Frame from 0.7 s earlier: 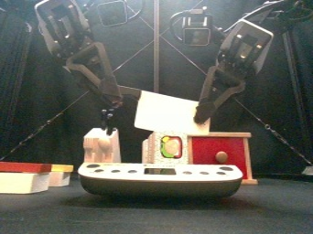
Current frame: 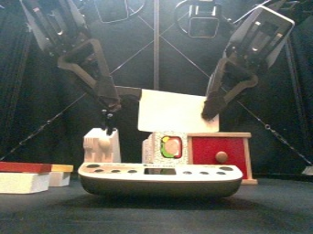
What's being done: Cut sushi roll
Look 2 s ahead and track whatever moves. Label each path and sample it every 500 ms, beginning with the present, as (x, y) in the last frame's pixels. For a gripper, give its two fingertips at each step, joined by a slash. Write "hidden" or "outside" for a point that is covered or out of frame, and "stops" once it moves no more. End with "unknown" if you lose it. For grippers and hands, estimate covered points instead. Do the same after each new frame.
toy cleaver with black handle: (171, 109) (170, 115) (170, 124) (171, 137) (173, 139)
left gripper: (114, 111)/(119, 107) (114, 116)/(118, 112) (113, 123)/(118, 119) (113, 135)/(117, 131) (113, 136)/(118, 132)
right gripper: (207, 120)/(205, 116) (206, 126)/(204, 123) (206, 135)/(204, 131) (209, 148)/(207, 144) (211, 151)/(209, 147)

